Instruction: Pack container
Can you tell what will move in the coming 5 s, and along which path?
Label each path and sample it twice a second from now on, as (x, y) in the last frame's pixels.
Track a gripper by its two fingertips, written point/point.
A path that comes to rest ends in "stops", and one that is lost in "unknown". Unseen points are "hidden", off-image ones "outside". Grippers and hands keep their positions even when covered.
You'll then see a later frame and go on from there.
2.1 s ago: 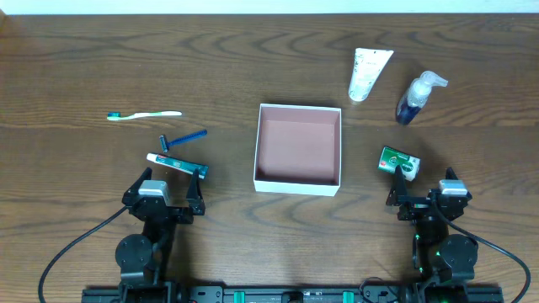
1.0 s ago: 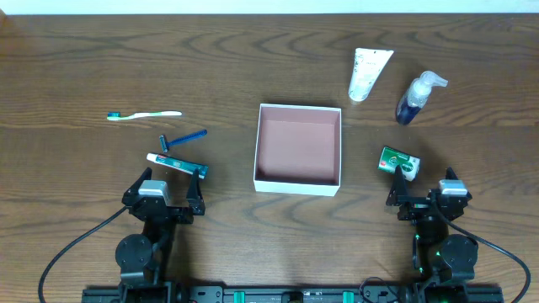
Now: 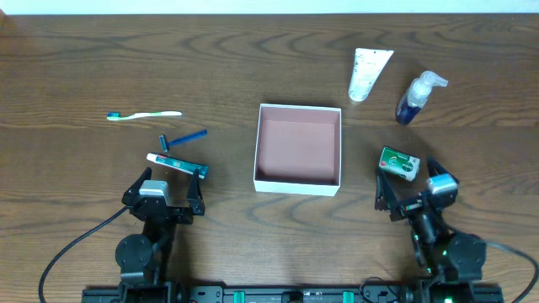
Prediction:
white lotion tube: (367, 74) (367, 74) (367, 74) (367, 74) (367, 74) (366, 75) (365, 74) (364, 72) (392, 53) (355, 79) (305, 101)
robot's right gripper: (380, 168)/(425, 157) (371, 83)/(414, 65) (367, 59)/(407, 40) (360, 66)/(392, 43) (370, 57)/(385, 47) (366, 57)/(382, 47) (363, 62)/(375, 54) (369, 58)/(369, 58) (399, 40)/(399, 39) (357, 73)/(357, 73) (298, 91)/(299, 91)

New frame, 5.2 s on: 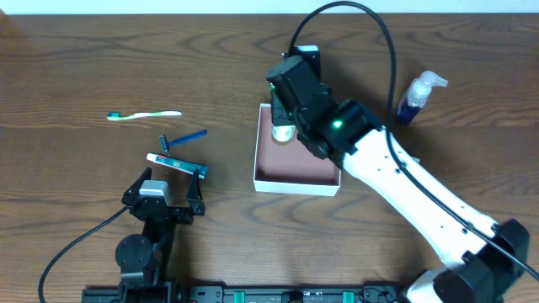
white lotion tube: (285, 109) (277, 109) (272, 108) (267, 107) (263, 109) (263, 111) (264, 114) stops
robot's right gripper: (290, 93)/(291, 93) (281, 91)/(282, 91) (278, 91)/(279, 91) (273, 90)/(273, 90) (264, 93)/(273, 93) (251, 93)/(282, 92) (272, 71)/(310, 69) (274, 105)/(306, 103) (266, 106)/(297, 104) (279, 96)/(310, 97) (319, 109)/(366, 111)

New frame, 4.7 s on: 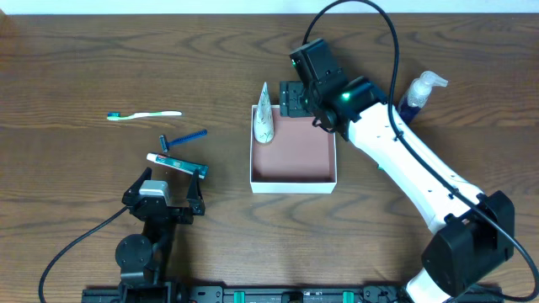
green and white soap bar: (399, 163) (399, 163) (399, 163) (399, 163) (399, 162) (397, 162) (394, 166) (383, 165) (373, 167) stops
robot's right gripper: (285, 97)/(319, 96) (358, 117)/(407, 125) (386, 145)/(422, 168) (391, 154)/(414, 186) (399, 149)/(412, 181) (405, 162)/(413, 176) (404, 168)/(413, 182) (388, 163)/(407, 188) (381, 165)/(407, 179) (371, 132)/(409, 134) (351, 147)/(387, 145)

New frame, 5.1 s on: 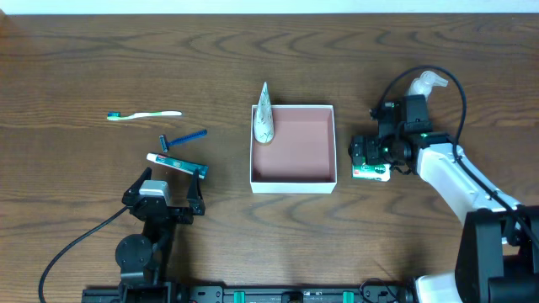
green and white soap bar: (371, 167) (371, 167) (370, 167) (370, 169) (372, 161) (357, 142) (309, 149) (282, 160) (274, 162) stops
robot's right gripper: (352, 152)/(388, 151) (357, 166)/(394, 168) (351, 166)/(387, 167) (353, 163)/(384, 165) (354, 160)/(385, 162) (352, 124)/(384, 123) (293, 151)/(318, 130) (265, 171)/(282, 143) (265, 169)/(277, 140) (266, 169)/(273, 138) (264, 173)/(269, 142)

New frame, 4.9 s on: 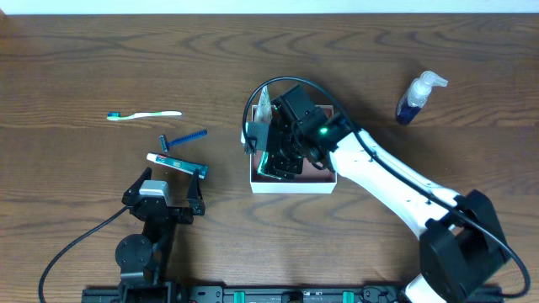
pump bottle with blue liquid: (417, 98) (417, 98) (417, 98) (417, 98) (417, 98) (417, 98) (417, 98) (415, 98) (415, 96) (408, 80) (368, 80)
robot's right gripper: (264, 171)/(269, 140) (263, 177)/(267, 143) (264, 179)/(268, 145) (283, 162)/(300, 125) (395, 84)/(439, 89) (424, 83)/(462, 106) (410, 68)/(442, 90) (411, 74)/(429, 85) (411, 70)/(424, 74) (409, 52)/(423, 55) (378, 49)/(386, 56)

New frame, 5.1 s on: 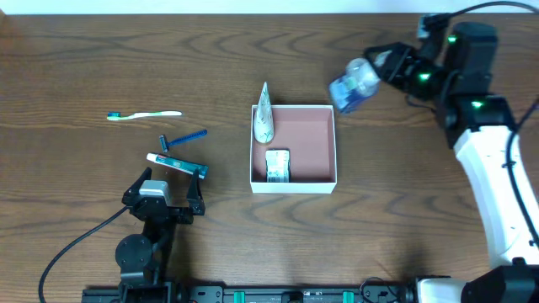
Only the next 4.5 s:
pump bottle with blue liquid: (359, 82) (320, 104) (301, 117) (293, 119) (291, 120) (291, 120) (285, 124) (285, 124) (286, 125) (287, 127)
robot's right gripper: (362, 54)/(371, 60) (315, 76)/(327, 82) (298, 91)/(312, 96) (288, 91)/(301, 96) (289, 91)/(302, 96) (290, 90)/(302, 96) (283, 95)/(296, 101) (283, 94)/(296, 100) (281, 94)/(297, 102) (278, 94)/(299, 104)

